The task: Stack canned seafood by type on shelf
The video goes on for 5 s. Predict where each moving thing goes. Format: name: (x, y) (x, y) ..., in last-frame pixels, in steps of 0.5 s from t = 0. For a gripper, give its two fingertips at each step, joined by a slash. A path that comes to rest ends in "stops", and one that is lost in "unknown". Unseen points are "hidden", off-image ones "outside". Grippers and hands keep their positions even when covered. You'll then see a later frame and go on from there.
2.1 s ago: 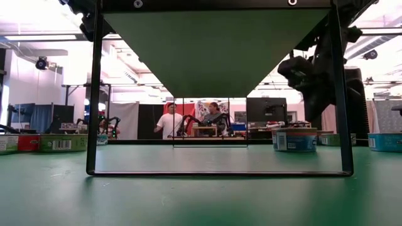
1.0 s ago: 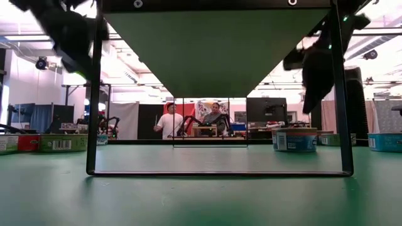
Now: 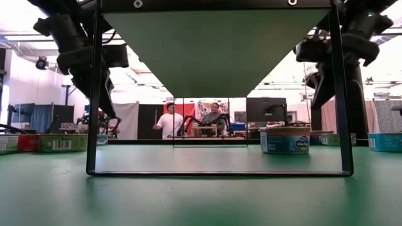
blue Wild Planet can: (285, 140) (285, 140) (279, 140) (269, 140) (268, 140) (268, 140) (268, 140) (259, 140) (240, 141) (228, 140) (231, 138)
left gripper: (114, 117)/(116, 117) (138, 130)/(140, 129) (143, 144)/(145, 143) (153, 150)/(155, 148) (155, 150)/(158, 146) (166, 139)/(168, 137) (199, 148)/(200, 145) (202, 142)/(204, 140) (203, 145)/(204, 143) (207, 145)/(208, 143) (211, 144)/(212, 142)
right gripper: (314, 109)/(312, 107) (315, 127)/(312, 126) (308, 140)/(305, 138) (295, 141)/(292, 137) (293, 139)/(291, 135) (309, 151)/(292, 146) (295, 133)/(289, 131) (278, 137)/(271, 133) (255, 146)/(252, 141) (239, 150)/(239, 143) (239, 148)/(240, 142)

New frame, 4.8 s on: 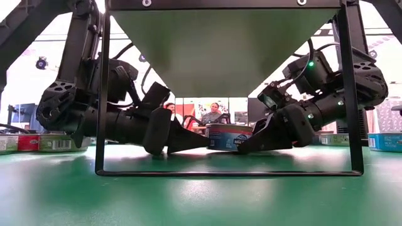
blue Wild Planet can: (230, 138) (233, 138) (236, 138) (237, 138) (236, 137) (243, 137) (267, 139) (303, 136) (315, 121) (302, 82) hidden
left gripper: (209, 144)/(210, 142) (213, 144)/(214, 142) (216, 144)/(217, 142) (218, 144)/(219, 143) (217, 144)/(218, 142) (186, 143)/(187, 141) (150, 134)/(152, 131) (144, 118)/(145, 114) (145, 115)/(146, 111) (146, 116)/(147, 112) (135, 135)/(134, 131)
right gripper: (238, 148)/(239, 142) (239, 148)/(240, 142) (240, 148)/(242, 142) (241, 148)/(243, 142) (239, 147)/(241, 141) (247, 148)/(247, 141) (274, 149)/(271, 142) (312, 148)/(305, 141) (325, 132)/(317, 127) (308, 92)/(301, 88) outside

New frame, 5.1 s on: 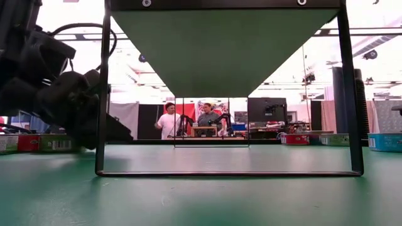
green can with barcode: (63, 143) (77, 143) stops
left gripper: (132, 140)/(131, 136) (127, 133)/(128, 130) (133, 121)/(133, 117) (140, 83)/(140, 80) (158, 72)/(158, 69) (146, 36)/(146, 35) (144, 31)/(144, 30) (144, 34)/(144, 33) stops

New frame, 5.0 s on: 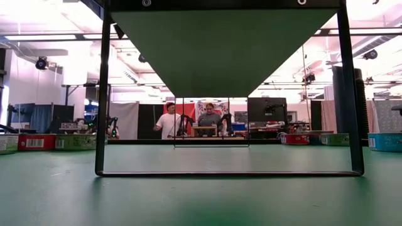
green tuna can: (338, 140) (338, 140) (338, 140) (338, 140) (338, 140) (338, 140) (338, 140) (338, 140) (338, 140) (337, 140) (330, 141)
left gripper: (147, 36)/(147, 35) outside outside outside outside outside outside outside (140, 36)/(140, 37) (141, 61)/(142, 58) (120, 73)/(124, 69)
right gripper: outside outside outside outside (367, 26)/(345, 23) outside outside (359, 92)/(333, 89) (354, 114)/(327, 113) (355, 130)/(332, 128) (342, 134)/(327, 133)

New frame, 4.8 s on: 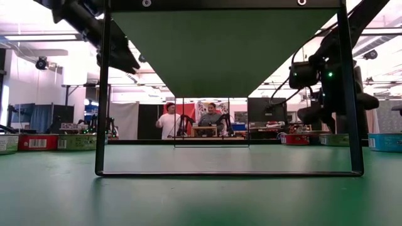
green tuna can: (337, 140) (320, 142) (309, 143) (246, 144) (220, 144) (220, 144) (220, 144) (222, 144) (228, 145) (232, 145) (234, 145)
left gripper: (135, 73)/(139, 67) (97, 73)/(100, 72) (94, 86)/(95, 84) (104, 105)/(104, 104) (117, 120)/(119, 118) (137, 129)/(144, 128) (171, 152)/(176, 147) (199, 148)/(202, 144) (208, 149)/(208, 144) (214, 148)/(212, 143) (217, 148)/(214, 143)
right gripper: (353, 134)/(334, 132) (325, 136)/(317, 134) (337, 119)/(330, 118) (300, 127)/(298, 125) (303, 136)/(300, 132) (286, 151)/(284, 148) (271, 154)/(269, 151) (260, 150)/(256, 144) (247, 152)/(249, 144) (243, 153)/(247, 144) (243, 152)/(248, 144)

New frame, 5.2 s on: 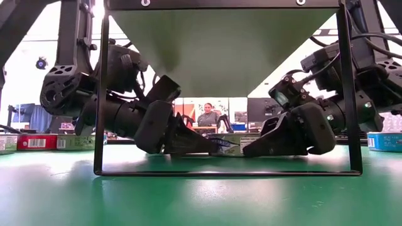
green tuna can: (234, 145) (236, 145) (261, 139) (277, 114) hidden hidden hidden hidden hidden hidden hidden
black metal-framed shelf: (225, 85) (225, 85) (178, 84) (204, 84) (221, 84) (221, 84) (221, 84) (209, 84) (195, 83) (194, 83) (211, 83)
left gripper: (218, 148)/(215, 143) (220, 149)/(218, 143) (189, 143)/(189, 136) (187, 149)/(187, 144) (181, 132)/(181, 128) (169, 97)/(169, 94) (156, 61)/(156, 60) outside outside outside outside
right gripper: (244, 152)/(248, 144) (241, 149)/(245, 143) (269, 139)/(266, 135) (284, 113)/(281, 113) outside outside outside outside outside outside outside

